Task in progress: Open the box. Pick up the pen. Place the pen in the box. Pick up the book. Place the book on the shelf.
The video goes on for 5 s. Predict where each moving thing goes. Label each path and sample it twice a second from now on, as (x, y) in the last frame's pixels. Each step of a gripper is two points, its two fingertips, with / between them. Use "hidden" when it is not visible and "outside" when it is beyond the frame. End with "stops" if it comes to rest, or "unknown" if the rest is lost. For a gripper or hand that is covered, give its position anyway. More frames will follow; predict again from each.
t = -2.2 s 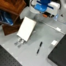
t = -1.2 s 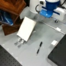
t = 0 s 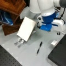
gripper: (49, 32)/(58, 34) (49, 34)/(58, 36) (50, 36)/(58, 37) (50, 39)/(58, 39) (50, 40)/(57, 40) (51, 42)/(57, 42) (51, 43)/(57, 43) (52, 43)/(58, 43) (54, 43)/(56, 43) (55, 43)/(55, 43) (55, 43)/(55, 43)

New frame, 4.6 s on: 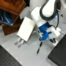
black box lid with white tab: (60, 53) (60, 53) (61, 53) (61, 53) (62, 53) hidden hidden hidden hidden hidden hidden
gripper: (55, 43)/(55, 43) (55, 43)/(55, 43) (56, 42)/(56, 42) (57, 40)/(58, 40) (60, 40)/(61, 40) outside outside outside outside outside outside

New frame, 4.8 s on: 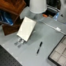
gripper: outside outside outside outside outside outside (61, 28)/outside (51, 26)/(62, 30) (45, 28)/(56, 30) (42, 29)/(53, 30) (41, 31)/(51, 30)

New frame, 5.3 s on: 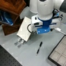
gripper: (40, 32)/(51, 31) (38, 35)/(48, 33) (37, 39)/(46, 37) (35, 43)/(45, 41) (35, 45)/(44, 43) (35, 46)/(44, 45) (35, 47)/(44, 46) (35, 48)/(44, 46) (35, 48)/(44, 47) (35, 48)/(44, 47) (36, 48)/(42, 47)

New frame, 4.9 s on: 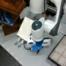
black and silver pen: (39, 48) (39, 48) (39, 48) (41, 46) (43, 42) (47, 38) (51, 38) (57, 41) (62, 44) (65, 48) (65, 53)
gripper: (36, 48)/(43, 47) (38, 48)/(40, 47) (38, 48)/(40, 47) (40, 46)/(41, 45) (42, 42)/(44, 41) (46, 36)/(47, 36) (50, 37)/(51, 37) (58, 40)/(60, 41) (62, 43)/(64, 44) outside outside

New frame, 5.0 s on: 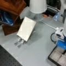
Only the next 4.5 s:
black and silver pen: (65, 53) (64, 55) stops
gripper: outside outside (64, 46)/outside (63, 44)/outside (58, 39)/outside (52, 35)/(62, 39) (47, 31)/(56, 35) (43, 28)/(51, 33) (40, 27)/(47, 32) (36, 26)/(42, 31)

